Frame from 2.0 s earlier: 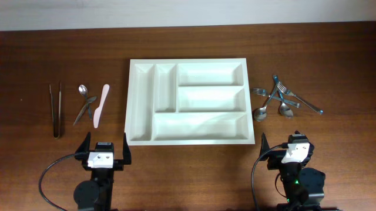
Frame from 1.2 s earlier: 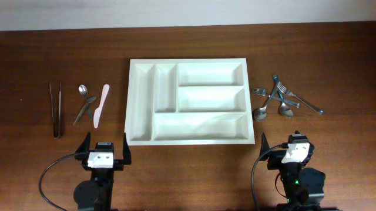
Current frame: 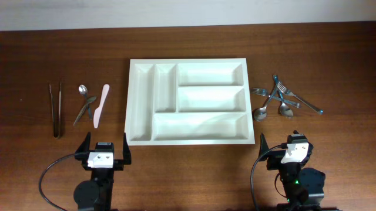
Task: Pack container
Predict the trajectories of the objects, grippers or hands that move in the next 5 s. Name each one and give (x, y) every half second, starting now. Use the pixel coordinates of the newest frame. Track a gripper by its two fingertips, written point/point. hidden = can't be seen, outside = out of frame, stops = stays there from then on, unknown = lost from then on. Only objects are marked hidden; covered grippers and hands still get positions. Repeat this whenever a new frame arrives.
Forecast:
large metal spoon: (267, 102) (267, 102) (267, 102) (267, 102) (267, 102) (267, 102) (267, 102) (267, 102) (267, 102) (267, 102) (259, 98)
large metal spoon: (282, 98) (282, 98) (282, 98) (282, 98) (282, 98) (282, 98) (282, 98) (282, 98) (282, 98) (282, 97) (268, 98)
robot's right gripper: (262, 134)/(293, 132) (259, 134)/(290, 131) (265, 125)/(297, 122) (266, 86)/(298, 86) (262, 66)/(290, 71) (280, 92)/(305, 106) (280, 101)/(308, 108) (273, 107)/(299, 112) (271, 110)/(293, 115) (274, 110)/(288, 113) (279, 111)/(283, 112)

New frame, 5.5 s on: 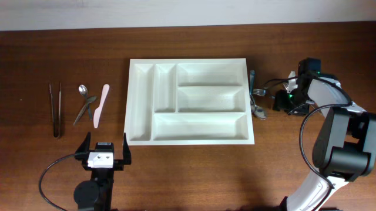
metal fork: (275, 97) (275, 97) (275, 97) (275, 97) (275, 97) (274, 98) (272, 99) (271, 100) (272, 98) (266, 72) (233, 76)
robot's right gripper: (274, 109)/(289, 112) (273, 97)/(296, 99) (253, 90)/(277, 84) (257, 99)/(280, 93) (257, 98)/(276, 94) (262, 98)/(271, 96) (265, 98)/(269, 97) (267, 97)/(268, 97) (269, 93)/(269, 93) (266, 69)/(266, 69) (218, 71)/(218, 71)

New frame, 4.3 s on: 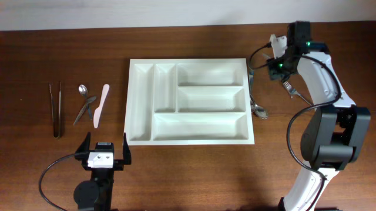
metal fork: (278, 71) (243, 75) (216, 76) (210, 80) (205, 84) stops
robot's right gripper: (273, 70)/(273, 70) (233, 73)/(233, 73) (206, 69)/(206, 69) (201, 77)/(203, 72) (195, 65)/(209, 46) (252, 59)/(276, 52) (272, 72)/(297, 71) (262, 86)/(284, 87) (254, 93)/(276, 94) (249, 98)/(269, 97) (248, 95)/(269, 94)

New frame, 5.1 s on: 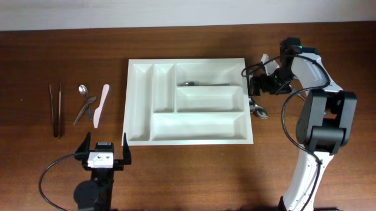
metal fork: (304, 98) (304, 98) (304, 98) (304, 98) (304, 98) (304, 98) (305, 98) (306, 98) (308, 99) (311, 100) (314, 100)
large metal spoon: (251, 94) (251, 94) (251, 94) (251, 94) (251, 94) (253, 94) (255, 93) (258, 92) (260, 92) stops
robot's right gripper: (249, 94)/(269, 93) (249, 91)/(270, 89) (249, 91)/(270, 89) (250, 91)/(270, 89) (249, 91)/(269, 89) (246, 91)/(267, 87) (247, 91)/(267, 87) (252, 91)/(271, 87) (269, 90)/(289, 88) (267, 87)/(290, 86) (276, 82)/(300, 83)

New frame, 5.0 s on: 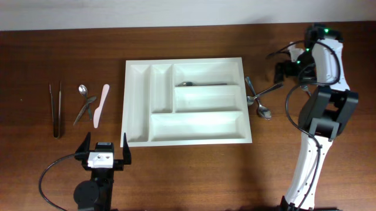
metal fork: (314, 100) (314, 99) (313, 99) (312, 98) (312, 97) (311, 97) (311, 97) (310, 94) (307, 87) (291, 68) (259, 43)
robot's right gripper: (276, 82)/(300, 83) (301, 89)/(327, 92) (298, 96)/(322, 99) (303, 96)/(316, 98) (308, 96)/(311, 97) (309, 96)/(309, 96) (308, 95)/(309, 95) (307, 93)/(307, 93) (307, 82)/(307, 82) (287, 67)/(288, 67) (252, 39)/(252, 39)

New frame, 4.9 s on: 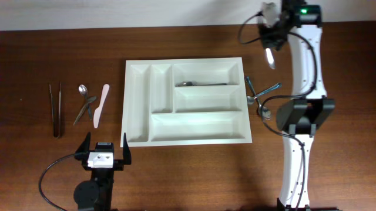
metal fork: (266, 43) (232, 45) (209, 49) (204, 54) (204, 55) (205, 54) (205, 52) (204, 48) (214, 48) (223, 57) (222, 63)
robot's right gripper: (262, 40)/(262, 40) (218, 38)/(218, 38) (205, 49)/(205, 49) (201, 55)/(201, 55) (201, 56)/(201, 56) (203, 55)/(203, 55) (202, 53)/(202, 53) (200, 47)/(200, 46) (209, 44)/(209, 44) (222, 63)/(222, 63) (217, 64)/(217, 64)

